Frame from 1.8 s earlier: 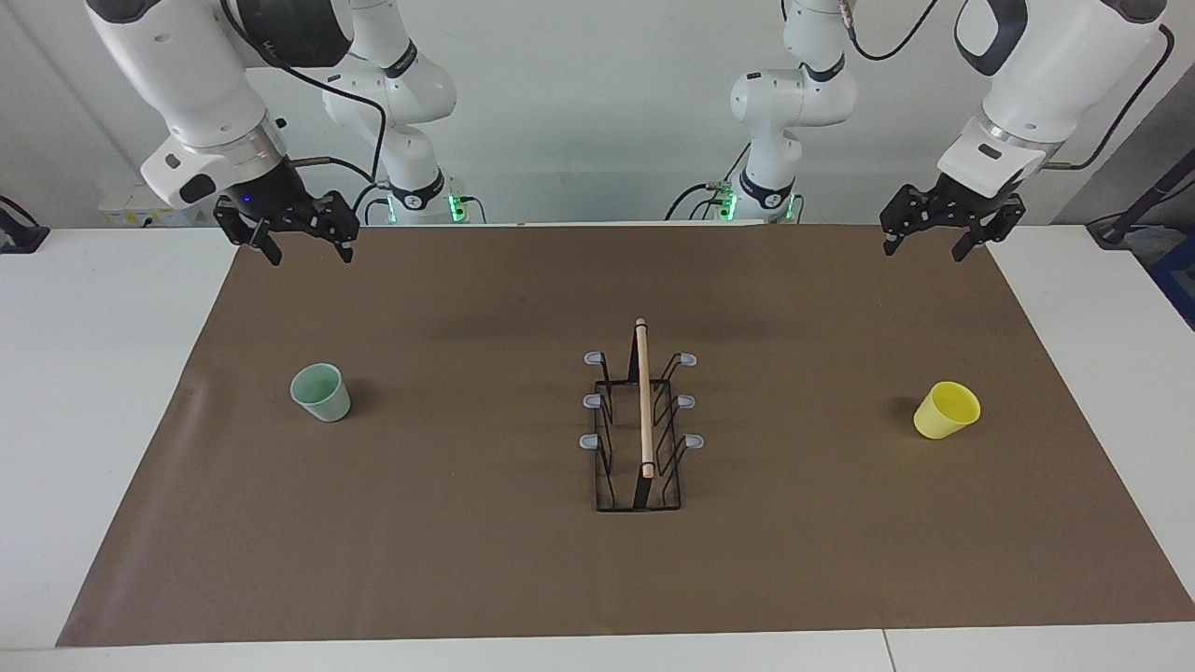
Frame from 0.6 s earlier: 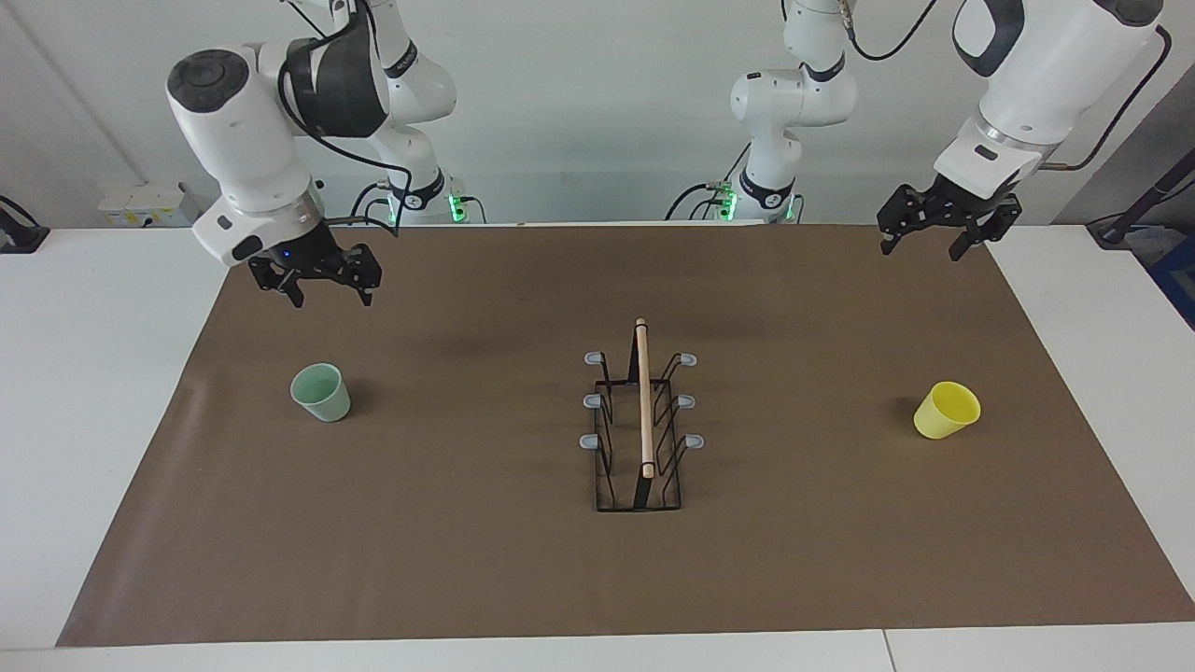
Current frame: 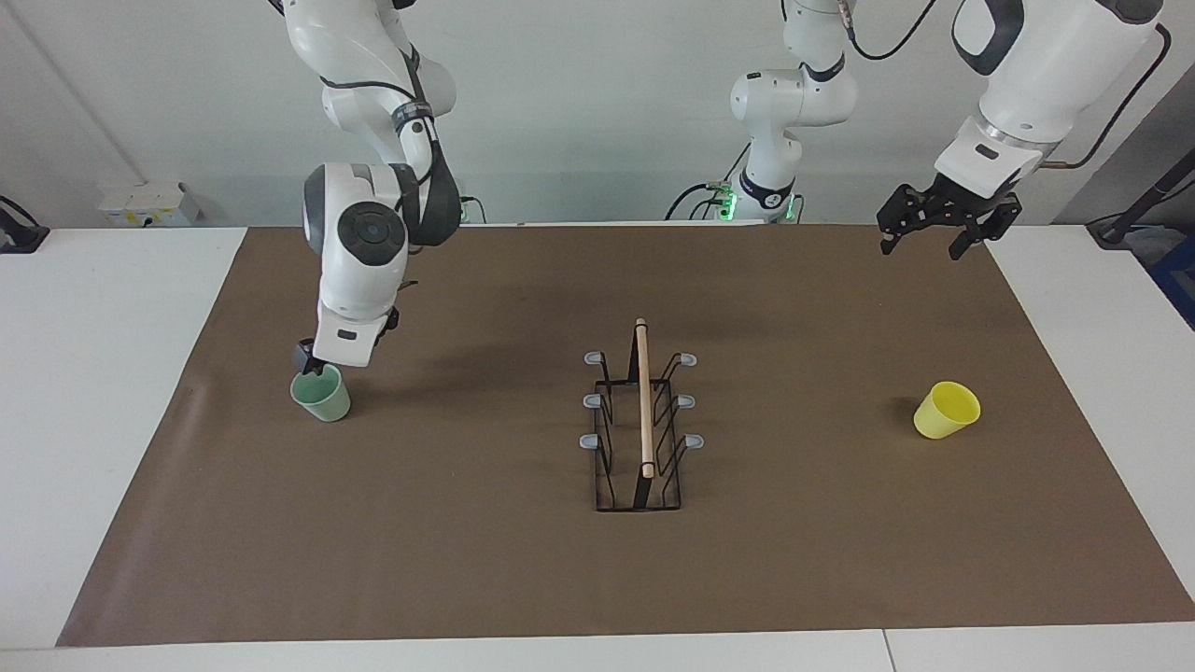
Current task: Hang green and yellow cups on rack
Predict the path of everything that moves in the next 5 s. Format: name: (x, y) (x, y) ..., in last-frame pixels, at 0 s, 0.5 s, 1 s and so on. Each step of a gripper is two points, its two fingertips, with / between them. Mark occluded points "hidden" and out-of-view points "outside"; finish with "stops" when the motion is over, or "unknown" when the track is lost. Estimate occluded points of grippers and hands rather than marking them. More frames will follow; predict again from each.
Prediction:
green cup: (321, 392) (321, 392) (321, 392) (321, 392) (321, 392) (319, 392) (318, 393) (317, 395) (312, 369) (357, 344) (409, 328)
robot's left gripper: (890, 250)/(954, 253) (894, 252)/(958, 255) (934, 296)/(998, 294) (996, 319)/(1049, 308) (1010, 346)/(1042, 321) (1010, 368)/(1013, 331) (1017, 391)/(998, 348) (1023, 414)/(989, 370) (997, 421)/(960, 380) (976, 414)/(935, 376) (972, 426)/(927, 391)
robot's right gripper: (318, 371)/(368, 343) (325, 397)/(341, 352) (359, 409)/(358, 362) (344, 399)/(349, 354) (341, 408)/(342, 363) (324, 415)/(326, 370) (315, 414)/(318, 381) (315, 415)/(322, 384) (299, 373)/(315, 342) (355, 358)/(377, 328) (407, 348)/(430, 313)

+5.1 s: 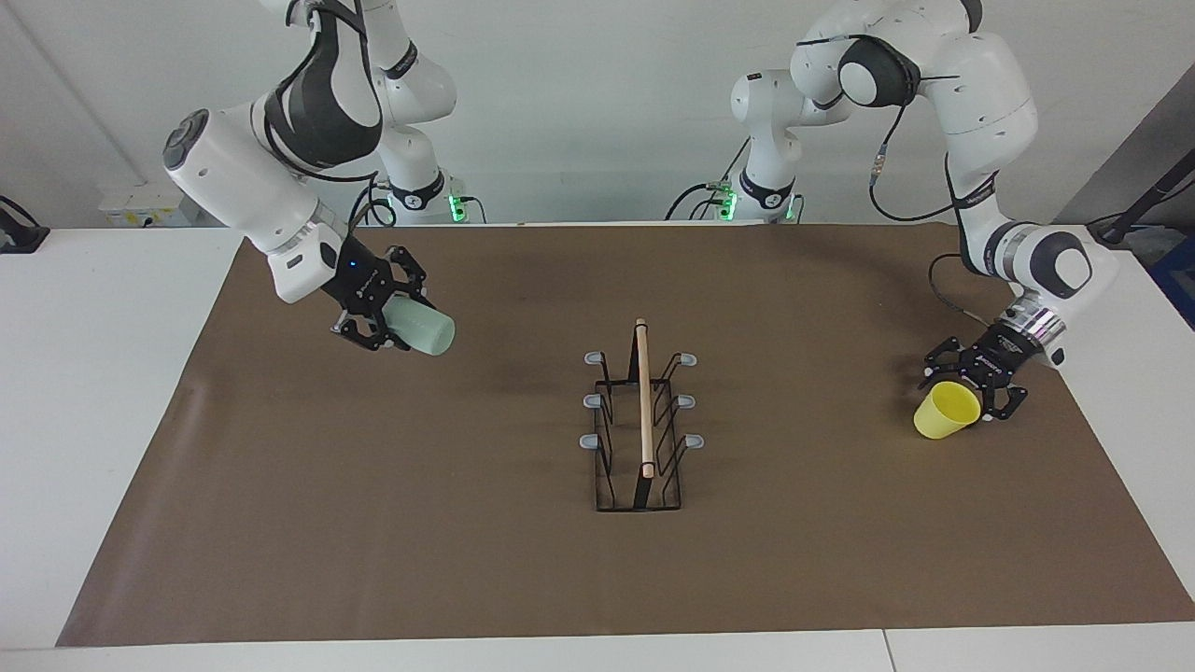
green cup: (418, 325) (442, 315) (513, 314) (557, 310) (578, 322) (588, 333) (593, 341) (592, 345) (594, 359) (591, 373) (592, 370)
yellow cup: (947, 411) (942, 409) (939, 409) (939, 409) (935, 410) (950, 402) (961, 393) (970, 382) (974, 358) (963, 327) (930, 312)
robot's left gripper: (970, 428)/(924, 393) (956, 432)/(911, 398) (954, 433)/(909, 398) (950, 437)/(905, 403) (935, 442)/(903, 418) (950, 438)/(917, 415) (974, 431)/(941, 407) (983, 418)/(954, 393) (988, 388)/(964, 364) (976, 367)/(960, 342) (945, 353)/(939, 327)
robot's right gripper: (416, 346)/(438, 311) (443, 342)/(466, 303) (512, 340)/(536, 303) (562, 337)/(585, 300) (583, 344)/(605, 308) (594, 359)/(615, 324) (595, 361)/(615, 327) (594, 370)/(614, 336) (593, 374)/(613, 341) (581, 380)/(610, 333) (506, 394)/(542, 350)

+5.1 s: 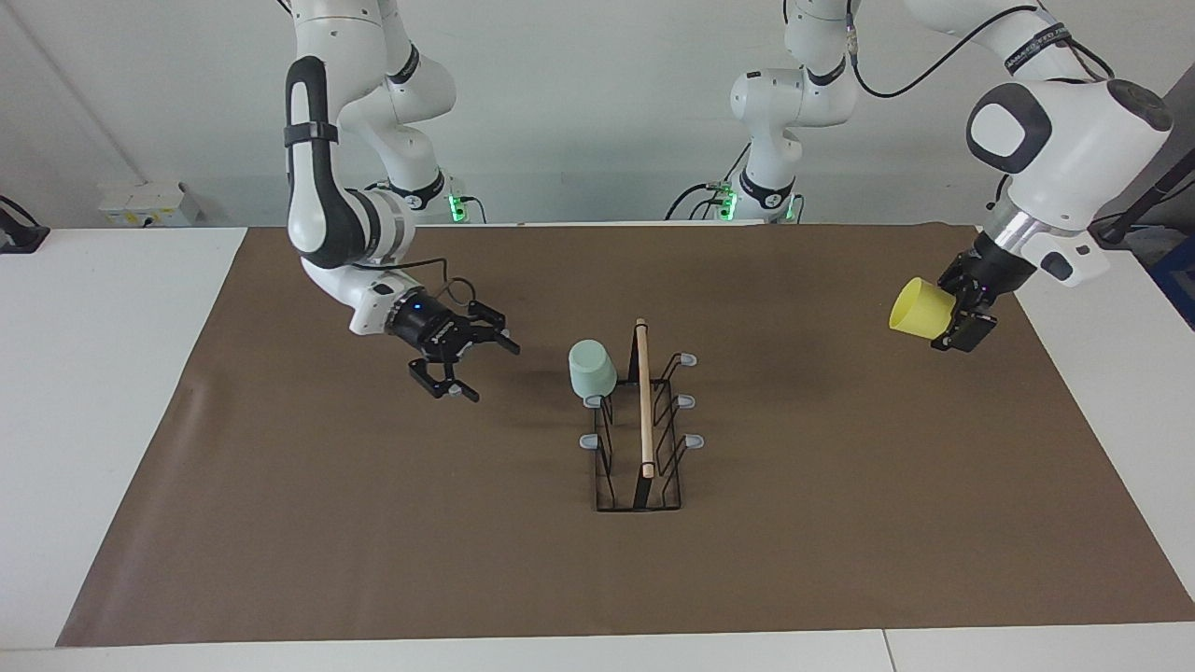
yellow cup: (924, 310) (863, 318) (802, 319) (757, 313) (719, 322) (700, 347) (687, 347) (682, 349) (680, 369) stops
robot's left gripper: (941, 351)/(936, 325) (883, 354)/(880, 325) (821, 349)/(816, 322) (782, 337)/(782, 313) (752, 347)/(756, 323) (732, 372)/(735, 347) (714, 372)/(719, 348) (710, 373)/(716, 349) (693, 371)/(705, 335) (706, 357)/(722, 316) (753, 350)/(772, 306)
robot's right gripper: (487, 396)/(523, 352) (373, 412)/(412, 370) (286, 415)/(331, 369) (245, 394)/(305, 357) (269, 338)/(335, 320) (267, 260)/(332, 263) (248, 223)/(315, 226) (243, 221)/(313, 221) (246, 249)/(316, 246) (242, 242)/(312, 239) (247, 235)/(316, 231)

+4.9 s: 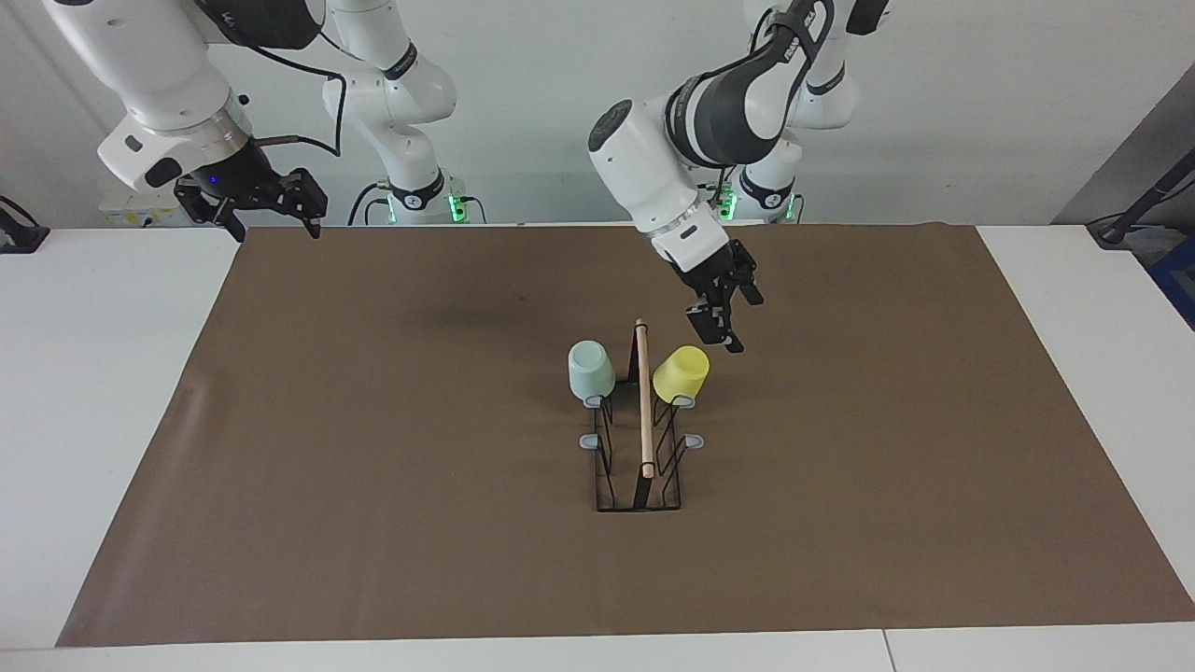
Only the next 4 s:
robot's left gripper: (743, 350)/(761, 306) (780, 358)/(806, 314) (824, 332)/(870, 303) (851, 318)/(908, 308) (893, 277)/(957, 275) (896, 241)/(960, 240) stops

